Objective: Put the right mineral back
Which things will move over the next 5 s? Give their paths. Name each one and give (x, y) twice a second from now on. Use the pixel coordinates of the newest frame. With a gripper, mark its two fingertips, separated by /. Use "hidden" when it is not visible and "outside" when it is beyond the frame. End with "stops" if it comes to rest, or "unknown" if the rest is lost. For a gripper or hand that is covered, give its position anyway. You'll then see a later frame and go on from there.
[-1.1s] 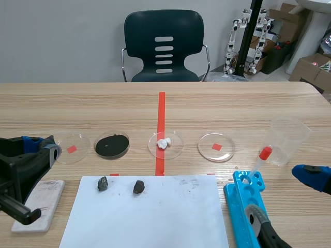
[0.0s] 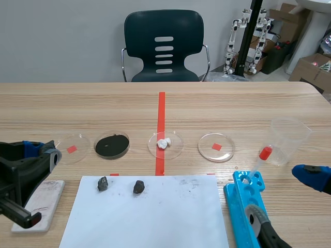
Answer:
dark mineral chunk: (50, 148) (85, 143) (107, 139) hidden hidden hidden hidden (188, 185) stops
robot's left gripper: (43, 149)/(51, 152) (78, 149)/(84, 153) (121, 144)/(127, 146) (165, 151)/(171, 152) (169, 168)/(175, 169) (182, 178)/(188, 179) (182, 182)/(191, 185) (175, 176)/(203, 184) (158, 157)/(197, 168) stops

